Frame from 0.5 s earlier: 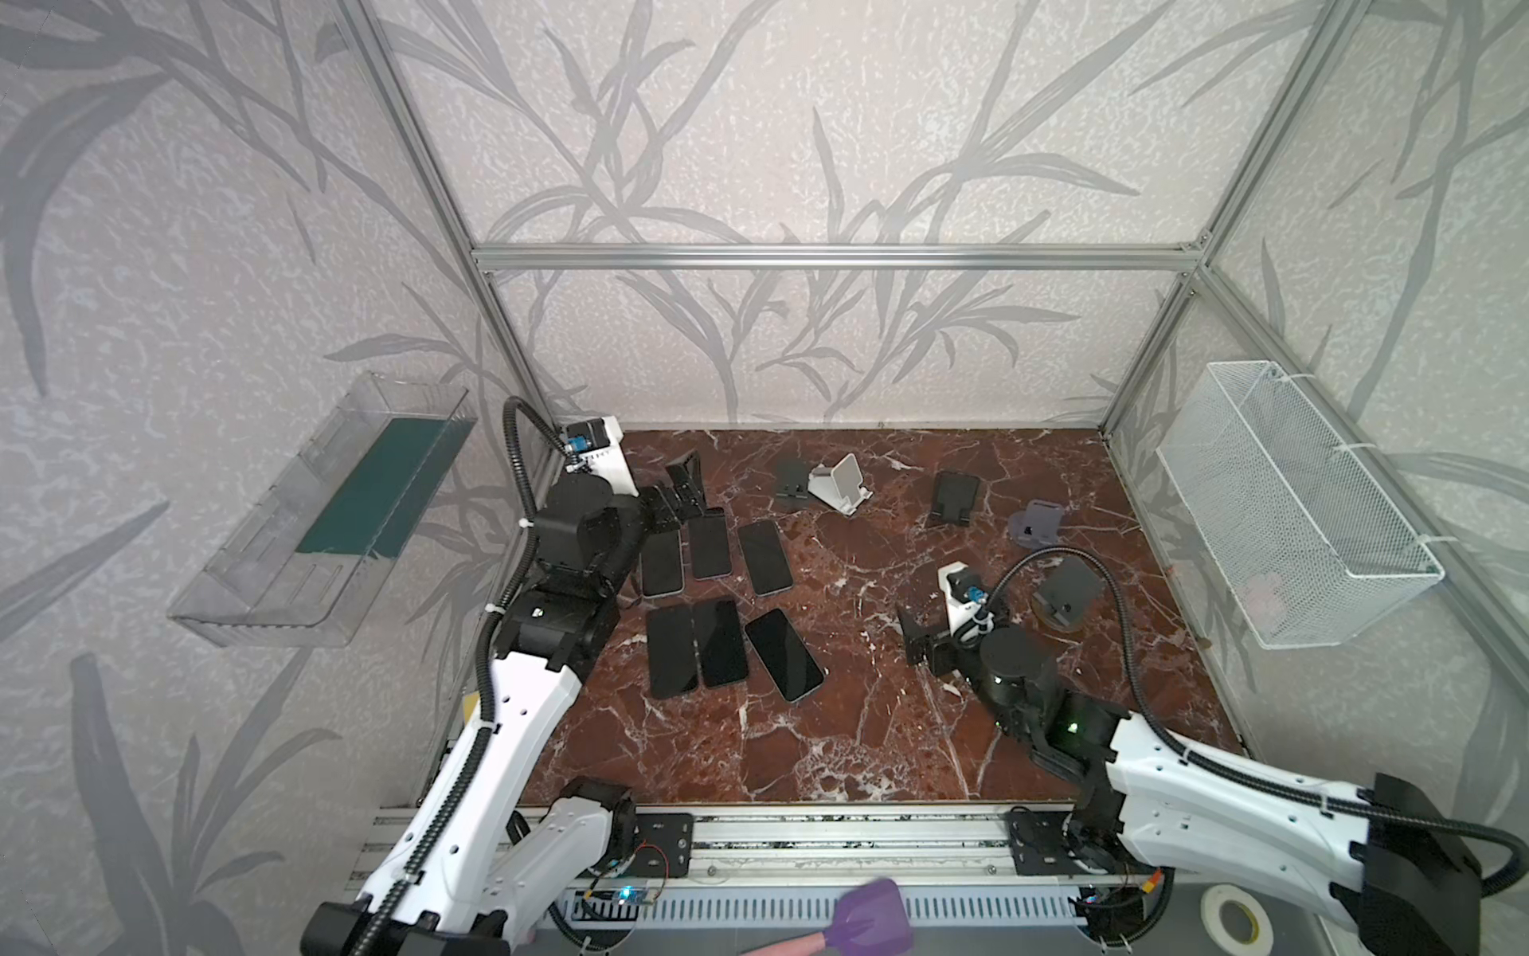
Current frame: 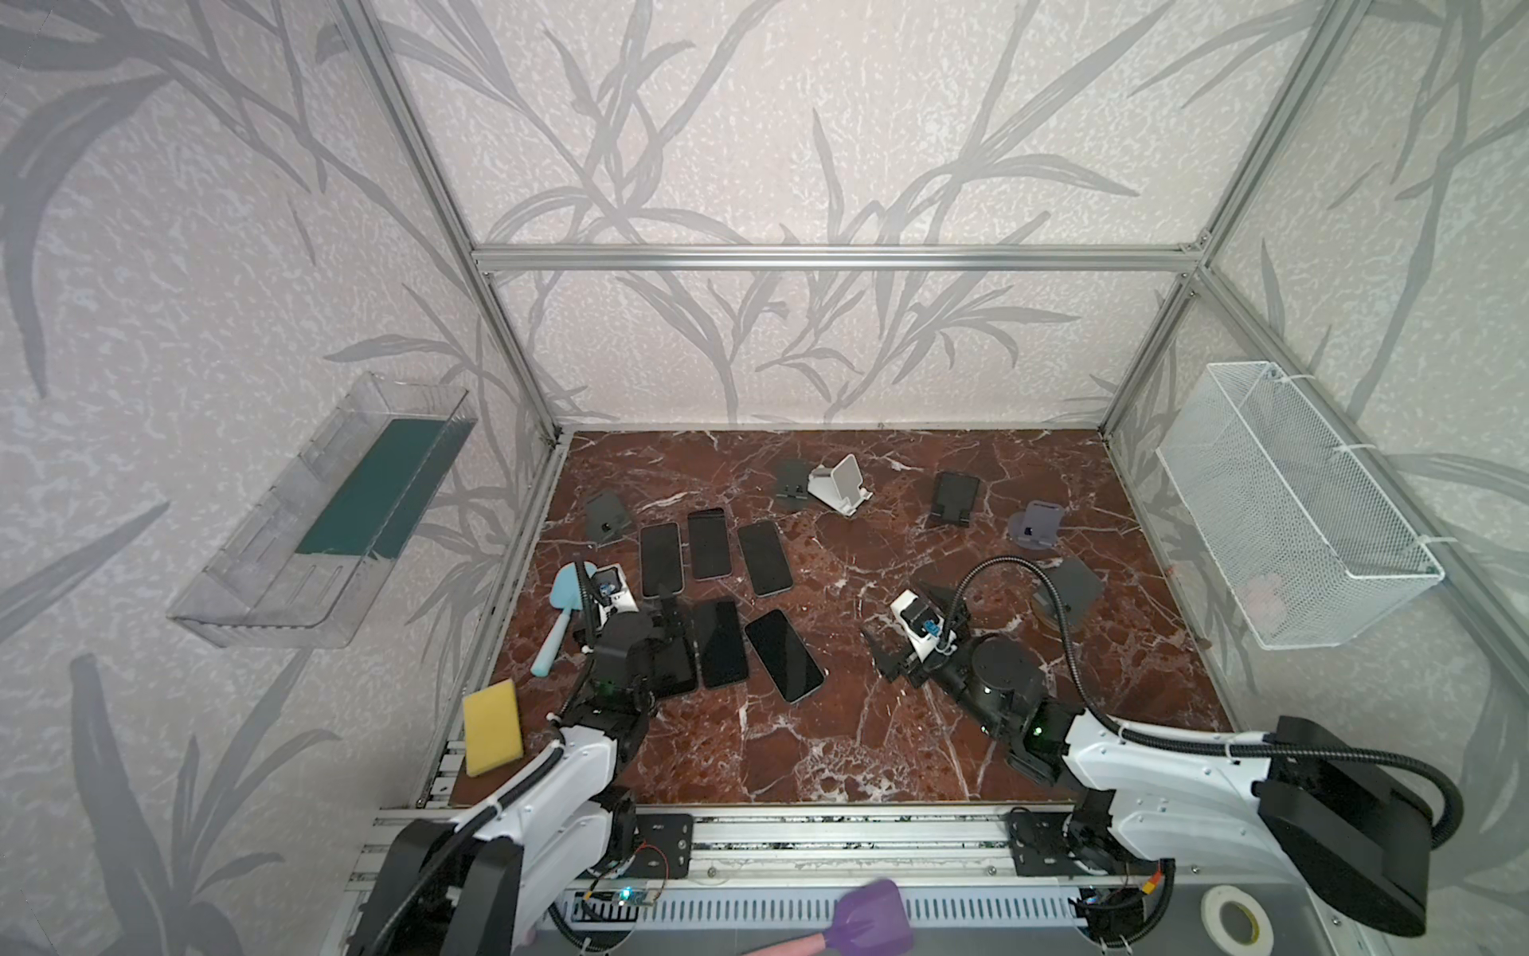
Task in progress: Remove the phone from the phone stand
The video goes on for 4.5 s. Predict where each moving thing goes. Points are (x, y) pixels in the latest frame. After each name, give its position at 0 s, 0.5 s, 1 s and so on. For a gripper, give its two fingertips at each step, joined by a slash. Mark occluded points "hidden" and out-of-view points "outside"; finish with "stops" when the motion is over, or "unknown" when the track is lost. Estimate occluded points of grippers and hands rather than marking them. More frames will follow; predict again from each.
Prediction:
robot's left gripper: (601, 604)/(662, 587) (602, 585)/(660, 578) (602, 554)/(660, 547) stops
robot's right gripper: (864, 626)/(913, 582) (873, 619)/(921, 577) (917, 581)/(973, 558) (972, 566)/(1033, 551) (985, 551)/(1042, 546) stops

